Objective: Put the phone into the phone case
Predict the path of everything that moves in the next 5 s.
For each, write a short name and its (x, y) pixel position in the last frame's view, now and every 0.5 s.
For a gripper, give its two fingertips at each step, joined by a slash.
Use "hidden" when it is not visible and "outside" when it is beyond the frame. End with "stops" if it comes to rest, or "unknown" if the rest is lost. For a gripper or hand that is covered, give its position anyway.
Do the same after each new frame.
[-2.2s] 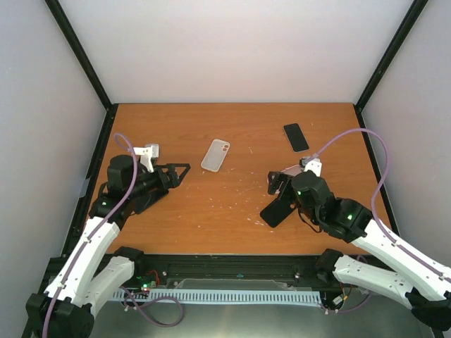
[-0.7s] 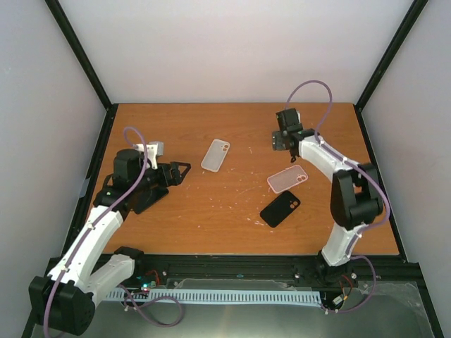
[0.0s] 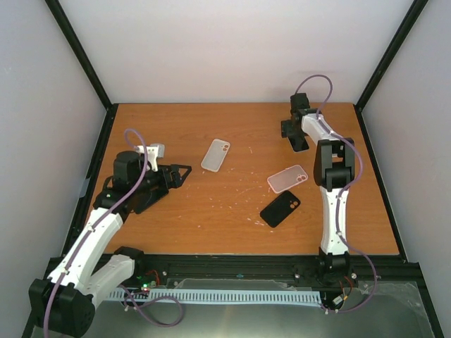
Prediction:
black phone with light edge: (297, 139) (297, 139) (297, 141) (298, 147) (301, 153) (304, 158) (302, 160) (286, 167) (268, 175) (247, 179) (230, 179)
whitish translucent phone case: (216, 155) (216, 155) (216, 155) (216, 155) (216, 155) (216, 155) (217, 156) (218, 164) (221, 178) (223, 186) (223, 186)
robot's left gripper: (171, 167)/(190, 168) (171, 168)/(190, 168) (171, 168)/(190, 168) (170, 169)/(189, 165) (184, 149)/(198, 144) (196, 159)/(205, 155) (205, 162)/(211, 160) (207, 170)/(207, 170) (211, 194)/(212, 194) (209, 194)/(225, 185) (183, 179)/(202, 172)
robot's right gripper: (286, 133)/(309, 132) (284, 132)/(305, 131) (283, 136)/(302, 135) (286, 144)/(304, 143) (292, 151)/(309, 151) (295, 152)/(313, 153) (293, 154)/(311, 155) (281, 158)/(300, 160) (258, 171)/(276, 172) (236, 174)/(254, 174) (215, 172)/(233, 172)

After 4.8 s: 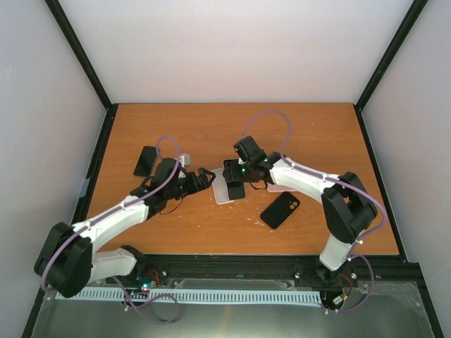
black phone with light edge: (234, 180) (226, 179) (223, 183) (228, 190) (231, 195) stops
whitish translucent phone case: (223, 186) (223, 186) (223, 186) (228, 191) (231, 195) stops
robot's left gripper: (196, 183)/(214, 175) (178, 184)/(198, 177) (176, 184)/(196, 176) (175, 186)/(195, 178) (184, 192)/(202, 185) (198, 186)/(211, 182) (211, 181)/(220, 178) (218, 180)/(221, 179) (221, 180)/(224, 179) (218, 180)/(226, 178) (218, 193)/(223, 192)
robot's right gripper: (224, 175)/(241, 175) (213, 170)/(230, 170) (211, 178)/(228, 178) (216, 186)/(234, 185) (217, 190)/(239, 189) (232, 185)/(247, 185) (237, 185)/(245, 186) (236, 187)/(241, 188) (235, 187)/(239, 188) (235, 188)/(241, 189) (233, 192)/(240, 193)

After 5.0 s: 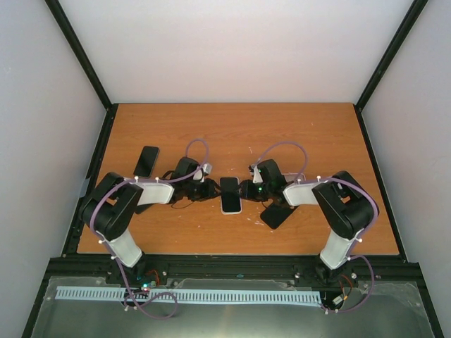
black phone with light edge: (230, 195) (226, 195) (221, 195) (219, 196) (219, 199) (221, 201) (220, 198) (217, 187) (216, 183) (213, 187) (210, 187)
whitish translucent phone case: (231, 196) (227, 196) (222, 196) (220, 196) (220, 199) (221, 201) (221, 198) (217, 188) (216, 184) (213, 187) (210, 187)
robot's left gripper: (218, 193)/(223, 192) (217, 198)/(220, 197) (214, 201)/(219, 199) (212, 203)/(217, 201) (211, 203)/(218, 201) (212, 203)/(217, 202) (203, 186)/(215, 181) (193, 171)/(201, 168) (199, 176)/(200, 176) stops
robot's right gripper: (234, 192)/(240, 193) (230, 190)/(235, 192) (224, 187)/(229, 191) (223, 188)/(227, 191) (219, 196)/(223, 200) (222, 203)/(225, 204) (223, 200)/(225, 200) (221, 189)/(222, 190) (222, 185)/(222, 186) (218, 189)/(218, 190) (216, 189)/(216, 190)

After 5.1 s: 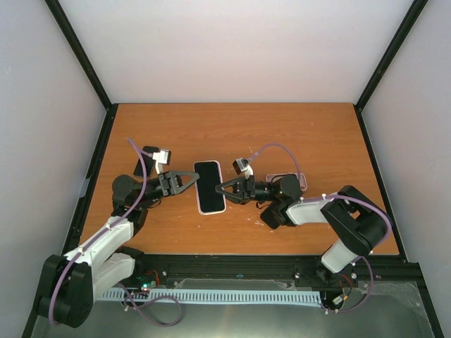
black phone with light edge: (209, 187) (209, 186) (210, 185) (211, 181) (213, 176) (214, 171) (214, 172) (214, 173) (216, 184) (216, 193) (216, 198)
whitish translucent phone case: (209, 187) (209, 186) (210, 185) (211, 181) (213, 176) (214, 171) (214, 172) (214, 173) (216, 184) (216, 193) (216, 198)
robot's left gripper: (199, 175)/(198, 174) (199, 173)/(199, 173) (197, 170)/(196, 170) (197, 170)/(197, 170) (198, 173)/(199, 170) (201, 184)/(201, 181) (203, 183)/(203, 183) (202, 183)/(204, 182) (202, 173)/(205, 173) (206, 173)/(206, 173) (207, 178)/(207, 178)
robot's right gripper: (215, 189)/(214, 190) (214, 188)/(214, 189) (216, 187)/(215, 188) (216, 188)/(214, 190) (217, 182)/(217, 183) (218, 173)/(219, 174) (218, 173)/(219, 174) (218, 174)/(219, 175) (219, 189)/(220, 189) (221, 192)/(223, 192) (220, 177)/(224, 176)

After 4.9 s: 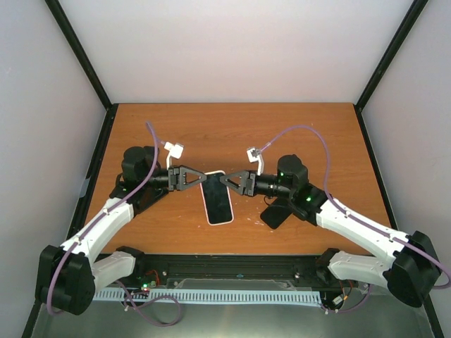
black phone with light edge: (216, 198) (216, 201) (219, 196) (225, 179) (223, 176) (226, 179) stops
whitish translucent phone case: (216, 198) (216, 201) (219, 196) (225, 179) (223, 176) (226, 179) stops
robot's left gripper: (207, 177)/(206, 177) (208, 179)/(208, 179) (202, 172)/(208, 173) (187, 167)/(201, 170) (184, 170)/(200, 172) (183, 171)/(199, 172) (181, 176)/(199, 174) (154, 179)/(174, 166) (122, 193)/(136, 173) (121, 192)/(132, 172) (141, 194)/(149, 174)
robot's right gripper: (221, 179)/(225, 178) (221, 177)/(223, 176) (225, 174)/(227, 174) (232, 161)/(234, 161) (229, 159)/(231, 160) (235, 164)/(247, 169) (260, 182)/(269, 187) (272, 198)/(280, 204) (264, 191)/(275, 199) (255, 185)/(268, 192) (252, 182)/(264, 188)

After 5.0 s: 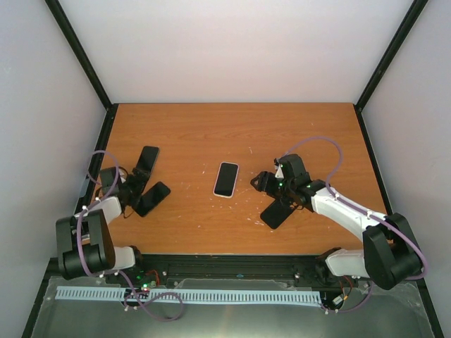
black phone with light edge: (226, 180) (226, 180) (226, 180) (226, 180) (226, 180) (226, 180) (229, 174) stops
whitish translucent phone case: (226, 180) (226, 180) (226, 180) (226, 180) (226, 180) (226, 180) (229, 174) stops
all-black phone: (151, 199) (174, 214) (178, 215) (194, 222) (194, 221) (198, 218) (209, 209) (214, 204) stops
robot's left gripper: (141, 194)/(150, 174) (164, 211)/(173, 190) (167, 214)/(180, 194) (183, 217)/(202, 201) (167, 235)/(186, 215) (184, 235)/(203, 216) (211, 212)/(233, 200) (198, 200)/(222, 200) (204, 197)/(225, 200) (208, 193)/(228, 197) (209, 197)/(228, 201)
robot's right gripper: (252, 182)/(264, 188) (252, 183)/(265, 188) (255, 181)/(267, 187) (255, 184)/(268, 189) (257, 187)/(270, 192) (257, 187)/(270, 192) (258, 188)/(270, 193) (263, 188)/(277, 194) (282, 197)/(295, 204) (289, 208)/(296, 213) (289, 210)/(293, 213)

